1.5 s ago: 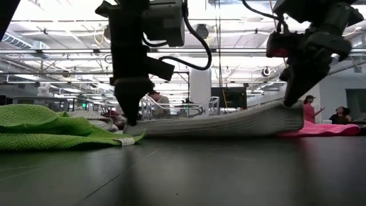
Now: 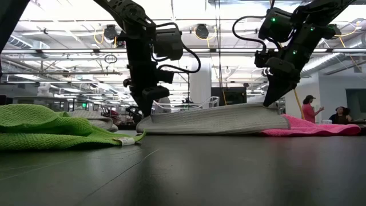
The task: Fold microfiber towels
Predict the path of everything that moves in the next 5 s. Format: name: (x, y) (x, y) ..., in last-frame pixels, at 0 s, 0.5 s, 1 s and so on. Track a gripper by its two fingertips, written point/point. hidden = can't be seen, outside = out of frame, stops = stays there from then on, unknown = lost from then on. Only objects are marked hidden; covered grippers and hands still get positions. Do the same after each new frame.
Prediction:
grey microfiber towel: (216, 121) (214, 123) (212, 126) (210, 128) (212, 129) (206, 129) (202, 129) (203, 129) (205, 129) stops
robot's left gripper: (149, 116)/(149, 117) (151, 111)/(153, 112) (170, 109)/(171, 109) (171, 122)/(171, 122) (161, 134)/(161, 134) (153, 131)/(153, 132) (166, 107)/(166, 107) (166, 120)/(167, 120) (160, 122)/(160, 122) (162, 120)/(162, 120) (157, 120)/(158, 121)
robot's right gripper: (265, 105)/(265, 105) (260, 105)/(262, 105) (243, 91)/(243, 91) (238, 119)/(238, 119) (263, 137)/(263, 137) (263, 111)/(263, 111) (265, 107)/(265, 107) (257, 111)/(257, 111) (270, 130)/(270, 130) (256, 94)/(256, 94) (273, 98)/(274, 101)

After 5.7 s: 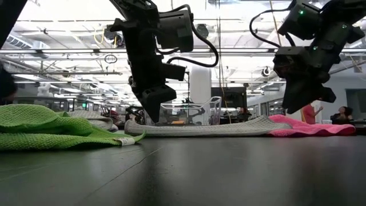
grey microfiber towel: (208, 129) (208, 129) (204, 129) (200, 128) (196, 128) (200, 129) (200, 129) (205, 129) (205, 127) (206, 126) (202, 124)
pink microfiber towel: (296, 127) (296, 127) (291, 127) (287, 127) stops
robot's left gripper: (157, 120)/(158, 121) (157, 120)/(158, 121) (157, 120)/(158, 121) (158, 120)/(159, 121) (158, 120)/(159, 121) (158, 120)/(159, 121) (158, 122)/(159, 123) (151, 122)/(151, 123) (151, 133)/(151, 134) (156, 133)/(157, 134) (165, 132)/(165, 133)
robot's right gripper: (284, 107)/(289, 112) (285, 122)/(290, 126) (284, 121)/(289, 126) (287, 128)/(292, 132) (255, 107)/(256, 110) (270, 112)/(275, 122) (267, 120)/(272, 126) (277, 125)/(277, 125) (273, 108)/(273, 108) (259, 96)/(259, 97) (220, 85)/(220, 85)

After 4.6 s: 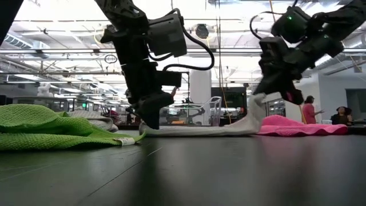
grey microfiber towel: (206, 126) (201, 123) (196, 120) (193, 118) (194, 118) (193, 118) (186, 119) (184, 118) (184, 116) (195, 116) (196, 121)
robot's left gripper: (158, 133)/(159, 134) (165, 132)/(166, 132) (169, 130)/(170, 131) (147, 109)/(148, 110) (150, 126)/(150, 127) (157, 133)/(158, 133) (138, 109)/(139, 109) (117, 126)/(117, 126) (134, 130)/(135, 130) (152, 137)/(152, 137) (154, 136)/(154, 136)
robot's right gripper: (253, 92)/(253, 92) (211, 85)/(211, 85) (185, 89)/(185, 89) (183, 86)/(183, 86) (183, 86)/(183, 86) (181, 84)/(181, 84) (182, 85)/(182, 85) (175, 72)/(175, 72) (177, 74)/(177, 74) (179, 77)/(179, 77) (177, 73)/(179, 79)

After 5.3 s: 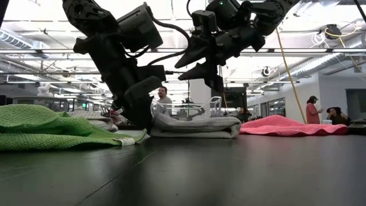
grey microfiber towel: (194, 128) (180, 128) (172, 128) (172, 128) (178, 129) (178, 130) (181, 130) (182, 129) (179, 129) (175, 129) (174, 129)
robot's left gripper: (152, 136)/(153, 136) (145, 91)/(146, 91) (176, 99)/(176, 99) (170, 125)/(170, 125) (178, 135)/(178, 135) (177, 136)/(177, 136) (177, 137)/(178, 137) (180, 135)/(180, 135) (172, 134)/(172, 134) (174, 87)/(175, 87) (157, 141)/(157, 141)
robot's right gripper: (176, 66)/(179, 76) (189, 78)/(190, 82) (186, 92)/(186, 92) (186, 98)/(186, 98) (184, 111)/(184, 111) (192, 148)/(192, 148) (196, 96)/(196, 96) (183, 132)/(183, 132) (198, 157)/(198, 157) (197, 153)/(197, 153) (197, 153)/(197, 153)

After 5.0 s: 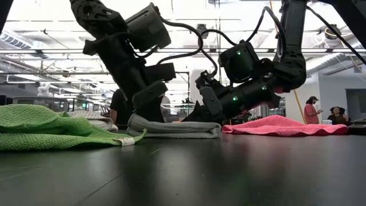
grey microfiber towel: (174, 129) (174, 129) (180, 131) (182, 130) (180, 130) (174, 130) (173, 130) (173, 130) (174, 131) (176, 132) (182, 131)
robot's left gripper: (157, 141)/(157, 141) (162, 139)/(162, 140) (168, 137)/(168, 138) (168, 138)/(168, 138) (168, 138)/(168, 138) (169, 107)/(169, 107) (159, 127)/(159, 127) (154, 106)/(154, 106) (156, 115)/(156, 115) (149, 135)/(149, 135) (158, 132)/(158, 132)
robot's right gripper: (197, 153)/(197, 153) (194, 109)/(194, 109) (172, 138)/(172, 138) (179, 113)/(179, 113) (187, 135)/(187, 135) (199, 156)/(199, 156) (199, 154)/(199, 154) (199, 154)/(199, 154) (198, 154)/(198, 154) (195, 132)/(195, 132) (226, 88)/(227, 94)

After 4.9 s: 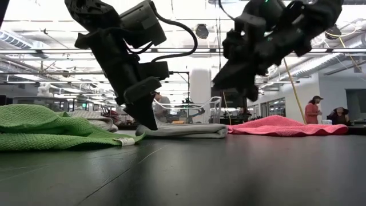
grey microfiber towel: (181, 131) (185, 130) (185, 130) (185, 130) (184, 129) (184, 129) (185, 128) (186, 128) (186, 128) (184, 118) (182, 80)
robot's left gripper: (156, 133)/(156, 133) (161, 130)/(161, 130) (160, 130)/(161, 130) (160, 130)/(161, 130) (157, 97)/(158, 97) (144, 111)/(154, 108) (140, 133)/(155, 127) (150, 137)/(166, 129) (158, 134)/(159, 133) (158, 130)/(160, 130) (169, 73)/(170, 72)
robot's right gripper: (215, 83)/(216, 88) (230, 114)/(237, 124) (212, 123)/(222, 137) (211, 133)/(215, 138) (213, 135)/(214, 136) (212, 132)/(212, 133) (211, 131)/(211, 131) (212, 130)/(212, 131) (212, 131)/(213, 132) (208, 114)/(208, 115) (200, 69)/(200, 70)

